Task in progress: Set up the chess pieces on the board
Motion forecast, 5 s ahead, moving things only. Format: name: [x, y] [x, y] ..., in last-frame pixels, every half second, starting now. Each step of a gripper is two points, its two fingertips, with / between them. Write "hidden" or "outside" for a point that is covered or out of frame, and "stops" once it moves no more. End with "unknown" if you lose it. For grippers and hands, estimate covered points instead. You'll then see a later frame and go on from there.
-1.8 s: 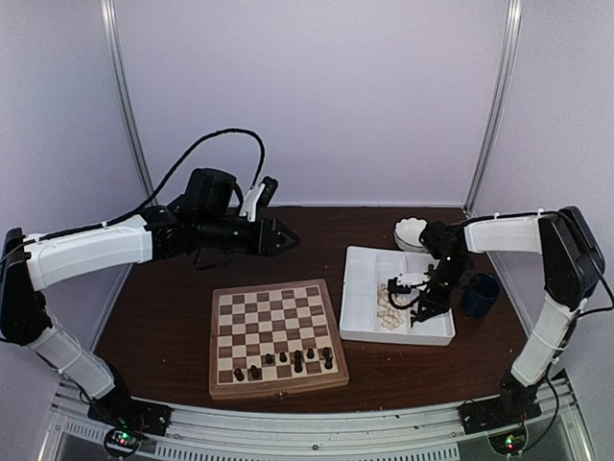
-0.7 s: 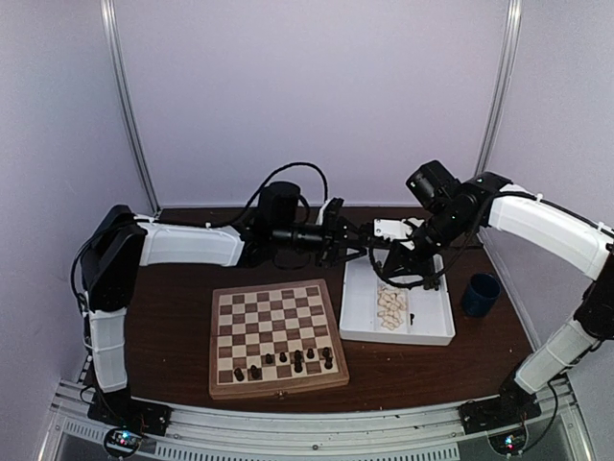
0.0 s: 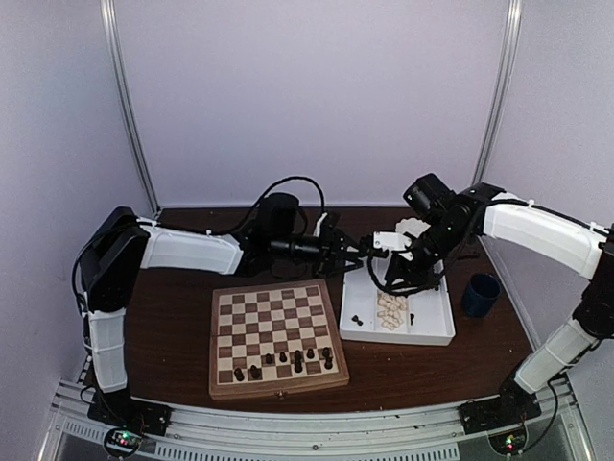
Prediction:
dark chess pawn: [357, 320] [358, 320] [360, 321] [362, 323] [364, 291] [349, 227] [340, 209] [339, 202] [340, 202] [308, 195] [253, 285]
robot's left gripper: [362, 263]/[367, 253] [292, 240]/[302, 230] [274, 252]/[286, 244] [273, 253]/[286, 245] [275, 252]/[287, 245] [320, 212]/[336, 218] [328, 207]/[342, 211] [333, 202]/[342, 205] [338, 199]/[342, 201] [302, 196]/[306, 197] [249, 281]/[251, 282]
robot's right gripper: [387, 288]/[387, 280] [358, 322]/[359, 314] [355, 318]/[358, 310] [354, 324]/[359, 317] [358, 312]/[361, 309] [345, 219]/[346, 221] [339, 201]/[339, 205] [339, 196]/[339, 201] [340, 194]/[340, 201] [364, 199]/[366, 212] [393, 214]/[400, 217]

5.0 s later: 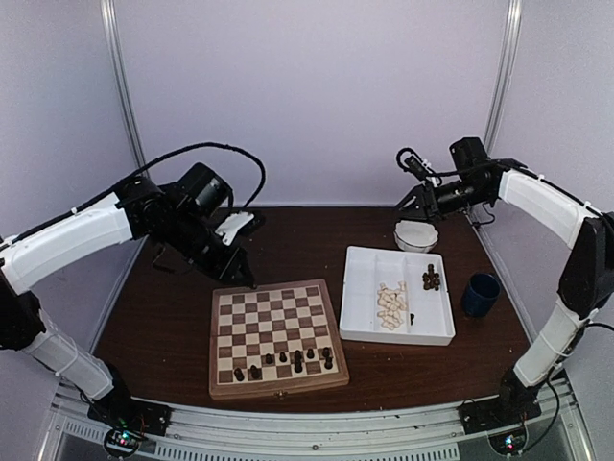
dark chess pawn: [253, 285] [254, 322] [255, 352] [254, 355] [254, 357] [255, 356] [256, 354] [256, 355] [254, 359] stops
robot's left gripper: [249, 281]/[251, 282] [247, 335]/[249, 337] [253, 348]/[255, 350] [254, 350]/[256, 352] [254, 354]/[256, 356] [252, 354]/[258, 359] [256, 351]/[265, 358] [256, 350]/[264, 356] [255, 356]/[263, 362] [253, 356]/[264, 363] [247, 326]/[262, 336]
robot's right gripper: [393, 214]/[400, 217] [405, 225]/[412, 225] [406, 228]/[414, 227] [406, 228]/[414, 228] [406, 228]/[414, 227] [407, 229]/[414, 227] [411, 235]/[419, 234] [416, 240]/[424, 237] [416, 242]/[423, 240] [415, 243]/[423, 241] [420, 250]/[427, 246]

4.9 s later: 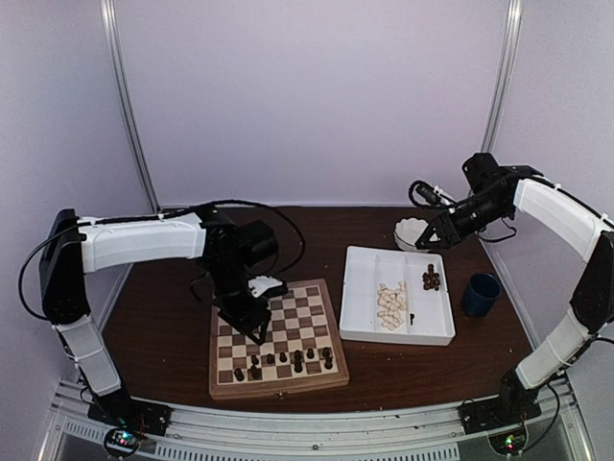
dark chess pawn: [412, 319] [412, 319] [412, 319] [411, 320] [412, 321] [418, 321] [421, 313] [411, 275] [401, 238] stops
robot's left gripper: [247, 334]/[262, 344] [266, 283]/[281, 292] [268, 272]/[285, 279] [267, 271]/[284, 278] [270, 268]/[287, 275] [272, 271]/[289, 278] [294, 255]/[310, 260] [349, 231]/[365, 232] [386, 233]/[398, 232] [398, 236]/[406, 234] [399, 239]/[403, 238]
robot's right gripper: [418, 246]/[425, 243] [437, 317]/[439, 308] [425, 321]/[421, 308] [418, 325]/[412, 311] [414, 329]/[410, 320] [415, 328]/[414, 324] [427, 315]/[427, 311] [410, 251]/[411, 249] [403, 244]/[405, 243] stops

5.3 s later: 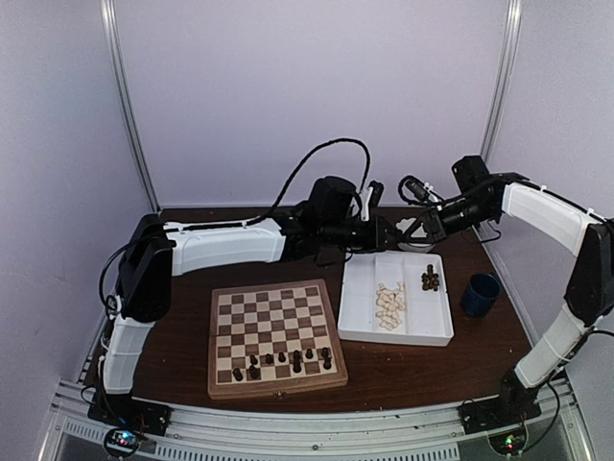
dark chess pawn: [400, 238] [383, 271] [382, 273] [381, 273] [382, 276] [386, 280] [388, 255] [367, 255] [364, 255] [363, 254] [351, 257]
robot's left gripper: [400, 239]/[403, 239] [361, 237]/[365, 238] [318, 257]/[326, 259] [308, 261]/[317, 263] [308, 261]/[317, 263] [308, 262]/[318, 263] [318, 257]/[329, 258] [346, 254]/[354, 249] [356, 254]/[361, 249] [359, 258]/[363, 254] [362, 256]/[363, 254]
robot's right gripper: [401, 240]/[405, 239] [412, 252]/[423, 240] [399, 262]/[404, 253] [386, 274]/[391, 265] [382, 280]/[387, 274] [382, 279]/[385, 275] [390, 254]/[391, 251] [369, 262]/[369, 257] stops

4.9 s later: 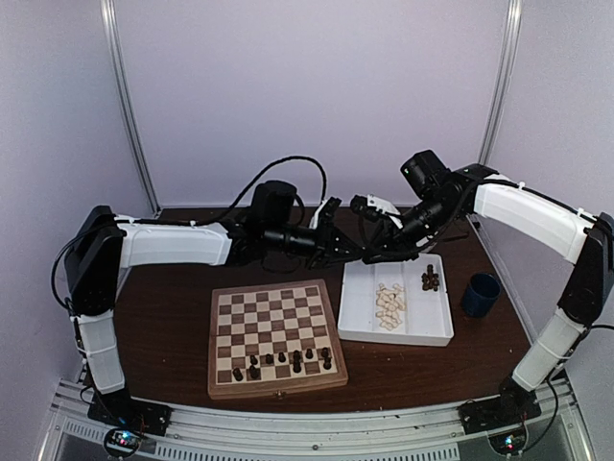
dark chess pawn: [363, 254] [303, 272] [239, 308] [224, 346] [237, 356] [240, 361] stops
robot's left gripper: [361, 256]/[363, 254] [337, 258]/[339, 257] [234, 306]/[236, 307] [221, 340]/[224, 342] [236, 349]/[238, 351] [238, 356]/[241, 358] [236, 355]/[243, 362] [235, 328]/[246, 338] [241, 296]/[255, 307] stops
robot's right gripper: [364, 262]/[364, 257] [384, 250]/[385, 235] [402, 257]/[406, 245] [402, 257]/[406, 245] [403, 257]/[407, 245] [403, 258]/[407, 247] [403, 258]/[407, 247] [422, 257]/[430, 250] [429, 281]/[438, 275] [422, 285]/[429, 281] [424, 289]/[430, 285]

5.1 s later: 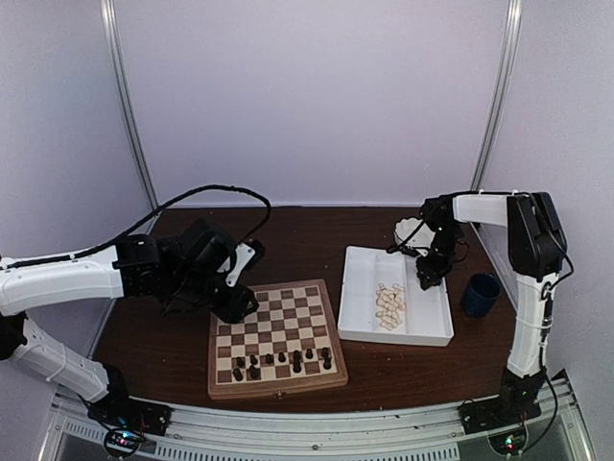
tall dark chess piece: [422, 278] [421, 253] [377, 262] [369, 267] [357, 272] [312, 305] [276, 346] [271, 364] [268, 370] stops
robot's left gripper: [242, 296]/[257, 307] [273, 282]/[289, 291] [339, 269]/[351, 268] [355, 267]/[362, 264] [360, 267]/[362, 266] [305, 286]/[308, 288] [267, 345]/[270, 350] [272, 359]/[275, 364] [268, 366]/[270, 372] [269, 365]/[272, 370] [264, 365]/[268, 376]
robot's right gripper: [424, 288]/[429, 285] [424, 267]/[428, 264] [385, 278]/[386, 272] [368, 281]/[368, 275] [368, 282]/[368, 274] [391, 289]/[391, 277] [392, 294]/[393, 281] stops

